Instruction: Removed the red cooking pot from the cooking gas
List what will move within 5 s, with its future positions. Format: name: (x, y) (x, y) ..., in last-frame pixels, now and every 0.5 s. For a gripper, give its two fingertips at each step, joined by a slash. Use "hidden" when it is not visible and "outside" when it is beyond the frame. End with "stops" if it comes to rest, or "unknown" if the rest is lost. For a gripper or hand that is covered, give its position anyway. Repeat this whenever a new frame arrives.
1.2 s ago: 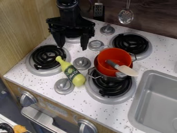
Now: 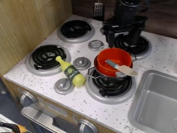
red plastic pot: (114, 62) (114, 62) (114, 62) (114, 62) (114, 62) (113, 63) (111, 64) (111, 64) (109, 64) (110, 64) (113, 58)
toy knife with grey handle: (122, 68) (122, 68) (122, 68) (122, 68) (122, 68) (121, 69) (121, 69) (119, 70) (117, 71) (118, 71) (121, 67)
steel pot: (113, 67) (113, 67) (113, 67) (113, 68) (113, 68) (113, 68) (112, 68) (111, 69) stops
black robot gripper: (111, 47)/(132, 44) (117, 53)/(135, 49) (119, 60)/(136, 55) (117, 61)/(134, 56) (115, 62)/(132, 56) (115, 61)/(130, 56) (114, 61)/(129, 56) (115, 62)/(129, 57) (120, 62)/(127, 59) (123, 58)/(127, 57) (127, 51)/(130, 51)

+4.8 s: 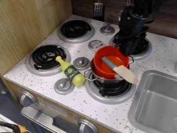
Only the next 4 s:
red plastic pot: (111, 62) (115, 52) (105, 47) (86, 41) (76, 38) (78, 40) (79, 42) (79, 44) (79, 44)
toy knife with grey handle: (120, 71) (122, 62) (110, 56) (88, 51) (75, 48) (75, 49) (76, 49) (73, 48) (73, 48)
black robot gripper: (125, 56)/(128, 55) (129, 45)/(133, 45) (121, 41)/(124, 40) (101, 35)/(104, 35) (89, 33)/(92, 32) (89, 36)/(93, 35) (90, 37)/(93, 37) (85, 38)/(96, 36) (85, 32)/(104, 30)

